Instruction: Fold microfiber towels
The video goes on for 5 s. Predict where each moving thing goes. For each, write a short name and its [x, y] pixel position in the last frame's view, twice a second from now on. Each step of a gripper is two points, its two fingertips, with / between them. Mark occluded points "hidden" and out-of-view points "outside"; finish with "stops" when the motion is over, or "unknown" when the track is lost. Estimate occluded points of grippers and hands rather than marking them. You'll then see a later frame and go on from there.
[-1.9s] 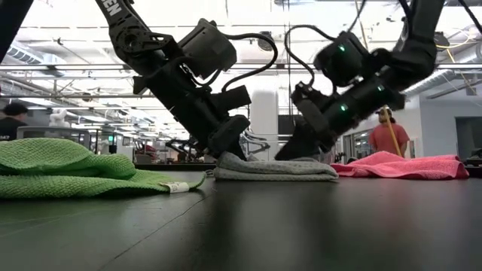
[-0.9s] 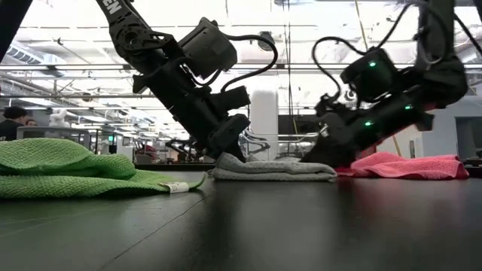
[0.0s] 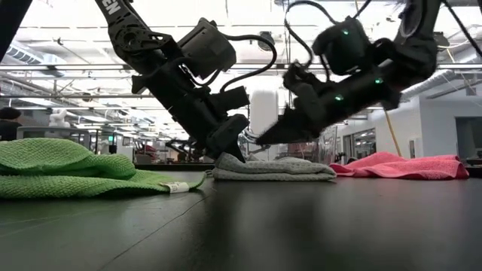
robot's left gripper: [244, 177]/[245, 177] [244, 177]/[245, 177] [244, 178]/[244, 178] [244, 178]/[244, 178] [244, 178]/[244, 178] [242, 179]/[242, 180] [242, 179]/[242, 179] [243, 178]/[244, 178] [239, 123]/[240, 123] [247, 137]/[248, 137] [223, 178]/[223, 178]
robot's right gripper: [256, 142]/[256, 142] [249, 182]/[249, 182] [266, 152]/[266, 152] [266, 159]/[266, 159] [274, 185]/[274, 185] [299, 196]/[299, 196] [265, 145]/[265, 145] [273, 181]/[273, 181] stops

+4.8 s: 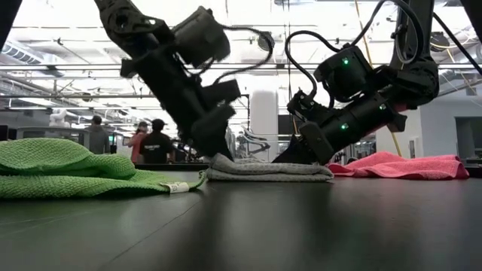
robot's left gripper: [236, 166]/[236, 166] [223, 164]/[224, 164] [227, 163]/[227, 163] [234, 162]/[235, 162] [232, 163]/[233, 163] [233, 162]/[233, 162] [233, 162]/[233, 162] [224, 149]/[228, 147] [204, 165]/[216, 158] [198, 170]/[214, 162] [205, 176]/[221, 168]
robot's right gripper: [272, 179]/[272, 179] [274, 174]/[274, 174] [297, 104]/[297, 104] [324, 132]/[329, 141] [327, 162]/[339, 177] [306, 156]/[317, 173] [303, 161]/[315, 175] stops

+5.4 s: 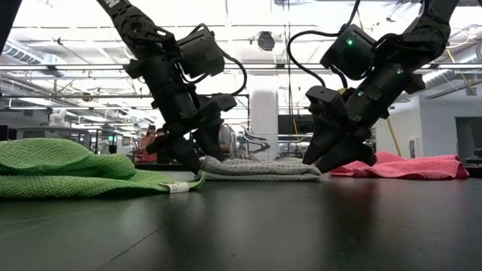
gray microfiber towel: [260, 169] [250, 167] [249, 168] [255, 152] [262, 113] [268, 96] [277, 119] [278, 132] [278, 140] [277, 147] [271, 154]
robot's left gripper: [204, 177]/[221, 168] [204, 177]/[221, 169] [207, 175]/[209, 175] [214, 166]/[215, 166] [245, 106]/[245, 106] [249, 92]/[249, 92] [252, 108]/[252, 107] [252, 130]/[253, 130] [252, 141]/[252, 141] [248, 144]/[250, 143] [239, 140]/[249, 138]
robot's right gripper: [305, 164]/[313, 173] [286, 172]/[295, 182] [299, 184]/[300, 185] [302, 155]/[302, 155] [281, 91]/[281, 91] [289, 71]/[289, 71] [299, 108]/[300, 108] [308, 133]/[308, 133] [306, 136]/[306, 136] stops

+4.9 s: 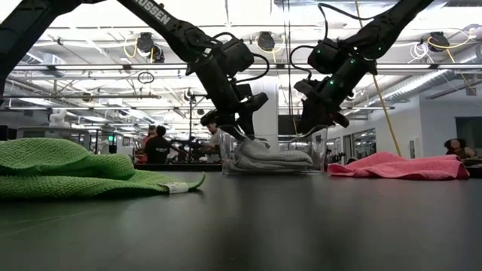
pink microfiber towel: [399, 167] [399, 167] [399, 167] [399, 167] [399, 167] [399, 167] [399, 167] [390, 163] [359, 148] [346, 148] [331, 145]
robot's left gripper: [242, 144]/[252, 142] [221, 103]/[231, 101] [192, 69]/[202, 67] [157, 84]/[167, 83] [164, 90]/[175, 89] [165, 90]/[175, 89] [170, 88]/[181, 87] [183, 81]/[195, 79] [238, 88]/[249, 78] [236, 106]/[246, 94] [266, 110]/[275, 98]
robot's right gripper: [303, 135]/[309, 138] [306, 102]/[310, 106] [310, 67]/[311, 74] [355, 109]/[356, 113] [421, 146]/[418, 145] [426, 169]/[422, 168] [435, 187]/[431, 185] [366, 127]/[366, 127] [352, 91]/[352, 91] [333, 92]/[333, 92] [300, 42]/[300, 42]

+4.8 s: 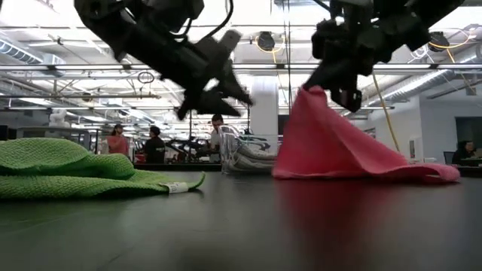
pink microfiber towel: [339, 148] [320, 141] [317, 139] [317, 139] [318, 139] [283, 108] [262, 80] [266, 76] [279, 96] [291, 106] [314, 126]
robot's left gripper: [244, 113]/[254, 102] [273, 109]/[281, 99] [256, 132]/[261, 124] [243, 146]/[247, 142] [241, 180]/[247, 175] [222, 119]/[222, 119] outside outside [228, 23]/[228, 23] [235, 48]/[235, 48] [218, 62]/[218, 61]
robot's right gripper: [305, 87]/[305, 87] [304, 39]/[304, 39] [312, 48]/[312, 48] [312, 48]/[312, 48] [312, 47]/[312, 47] [312, 40]/[312, 40] outside outside [334, 36]/[334, 36] [373, 55]/[373, 55] [418, 65]/[418, 65]

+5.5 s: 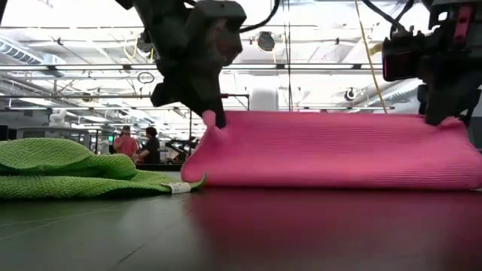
pink microfiber towel: [333, 151] [327, 156] [321, 161] [316, 165] [311, 168] [308, 168] [308, 169] [312, 172] [305, 174] [308, 175] [313, 175]
robot's left gripper: [220, 124]/[220, 123] [236, 127]/[237, 127] [232, 152]/[233, 151] [228, 158]/[232, 158] [229, 147]/[236, 146] [226, 151]/[233, 150] [227, 151]/[233, 150] [201, 159]/[207, 160] [240, 166]/[245, 167] [237, 188]/[239, 189] [238, 189]/[240, 189]
robot's right gripper: [438, 126]/[438, 126] [405, 141]/[405, 141] [384, 143]/[384, 143] [386, 147]/[387, 148] [383, 150]/[386, 151] [362, 138]/[366, 141] [368, 176]/[372, 178] [370, 178]/[374, 180] [356, 163]/[358, 166] [342, 144]/[342, 144] [388, 200]/[388, 200]

